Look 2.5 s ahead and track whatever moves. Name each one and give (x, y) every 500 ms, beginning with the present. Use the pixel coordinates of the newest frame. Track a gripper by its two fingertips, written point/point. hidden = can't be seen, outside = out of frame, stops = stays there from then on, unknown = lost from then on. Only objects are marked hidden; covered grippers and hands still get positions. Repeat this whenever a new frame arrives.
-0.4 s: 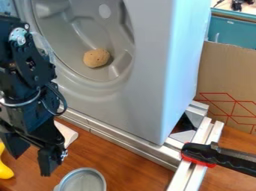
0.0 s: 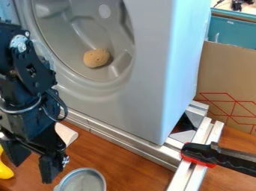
blue-labelled tin can: (83, 190) (83, 190) (83, 190) (97, 182) (132, 163) (132, 163)
black robot gripper: (17, 166)/(47, 183) outside outside outside (98, 175)/(124, 190) (74, 173)/(103, 190)

